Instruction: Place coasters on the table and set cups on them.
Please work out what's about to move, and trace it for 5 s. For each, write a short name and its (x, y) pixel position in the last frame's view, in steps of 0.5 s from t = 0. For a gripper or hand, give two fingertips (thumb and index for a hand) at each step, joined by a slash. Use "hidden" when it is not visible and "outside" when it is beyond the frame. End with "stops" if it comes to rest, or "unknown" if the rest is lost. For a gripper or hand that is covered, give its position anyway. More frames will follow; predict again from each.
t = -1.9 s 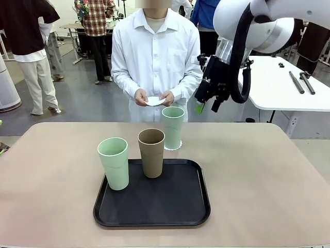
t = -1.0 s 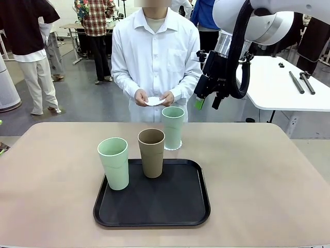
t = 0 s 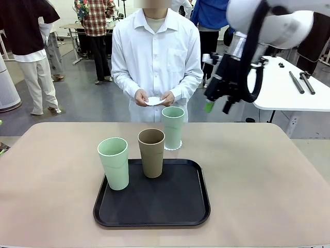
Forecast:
white scalloped coaster: (154, 101) (154, 101) (154, 101) (154, 101) (154, 102) (131, 109) (92, 122) (69, 143) (69, 147) stops
white scalloped coaster: (155, 101) (155, 101) (155, 101) (155, 102) (156, 102) (156, 99) (155, 92) (155, 91) (154, 94) (146, 101) (144, 102)
hand on the left: (147, 101)/(148, 104) (148, 101)/(149, 105) (148, 101)/(149, 105) (148, 101)/(149, 105) (148, 102)/(149, 105) (125, 108)/(123, 111) (87, 119)/(81, 119) (73, 133)/(66, 131) (93, 123)/(87, 123) (144, 105)/(142, 108) (141, 102)/(142, 106)
hand on the right: (160, 99)/(161, 104) (161, 99)/(161, 104) (161, 99)/(161, 104) (162, 100)/(162, 105) (162, 100)/(162, 105) (161, 97)/(159, 101) (159, 92)/(153, 95) (158, 92)/(152, 94) (157, 93)/(151, 97) (152, 101)/(145, 104) (149, 100)/(143, 104)
robot's left gripper: (0, 126)/(2, 152) (0, 126)/(2, 152) (0, 126)/(2, 152) (0, 126)/(2, 152) (0, 126)/(2, 152) (0, 126)/(2, 152) (0, 126)/(2, 152) (0, 126)/(2, 152) (0, 126)/(2, 152) (0, 126)/(2, 152) (15, 134)/(12, 151)
robot's right gripper: (224, 113)/(207, 111) (268, 123)/(260, 110) (293, 137)/(302, 119) (295, 159)/(305, 140) stops

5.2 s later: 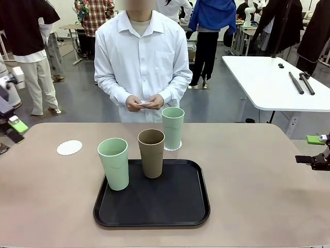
white scalloped coaster: (144, 103) (151, 103) (153, 103) stops
hand on the left: (141, 103)/(143, 107) (147, 104)/(147, 107) (151, 104)/(150, 107) (153, 104)/(152, 107) (154, 104)/(152, 107) (153, 104)/(152, 107) stops
hand on the right: (148, 101)/(143, 105) (154, 102)/(148, 106) (157, 103)/(153, 106) (160, 104)/(156, 107) stops
robot's left gripper: (25, 132)/(22, 142) (54, 143)/(58, 132) (63, 147)/(66, 132) (64, 144)/(70, 129) (61, 133)/(76, 122) (68, 161)/(82, 144) (80, 172)/(90, 155) (83, 173)/(92, 157) (83, 171)/(93, 156) (87, 172)/(98, 157) (94, 173)/(105, 159)

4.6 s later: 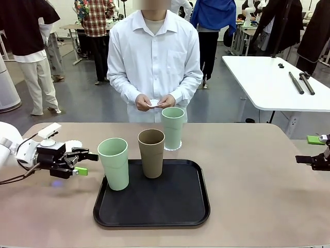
light green cup: (114, 163) (114, 163) (114, 163) (115, 163) (116, 164) (116, 164) (117, 163) (113, 155) (100, 115) (95, 98) (80, 96)
robot's left gripper: (88, 172)/(99, 158) (95, 173)/(106, 159) (101, 173)/(112, 158) (107, 176)/(118, 161) (111, 180)/(122, 164) (114, 185)/(126, 168) (124, 172)/(126, 169) (114, 180)/(124, 165) (99, 126)/(108, 116) (99, 115)/(107, 105) (90, 109)/(97, 101)

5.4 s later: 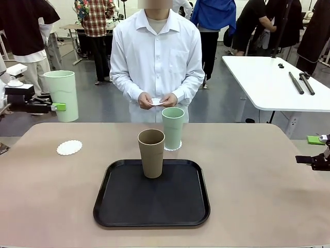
light green cup: (62, 95) (54, 97) (54, 98) (52, 101) (48, 112) (53, 122) (60, 125) (62, 126) (62, 127) stops
robot's left gripper: (66, 107)/(71, 100) (57, 111)/(64, 101) (57, 112)/(64, 102) (56, 113)/(64, 104) (49, 125)/(59, 116) (56, 135)/(63, 125) (65, 137)/(70, 126) (66, 138)/(71, 128) (65, 136)/(70, 127) (65, 139)/(70, 129) (64, 140)/(70, 131)

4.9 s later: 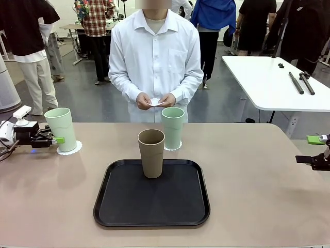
robot's left gripper: (65, 140)/(70, 131) (62, 143)/(69, 132) (61, 144)/(69, 133) (58, 146)/(68, 135) (55, 149)/(65, 137) (55, 149)/(65, 137) (50, 148)/(61, 135) (41, 129)/(48, 117) (25, 113)/(28, 101) (15, 115)/(15, 105) (14, 119)/(12, 108)

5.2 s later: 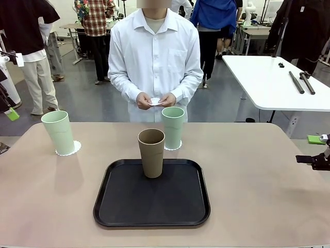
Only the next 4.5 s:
robot's left gripper: (16, 119)/(14, 108) (15, 118)/(13, 107) (15, 117)/(7, 106) (1, 140)/outside (6, 135)/outside outside outside outside outside outside

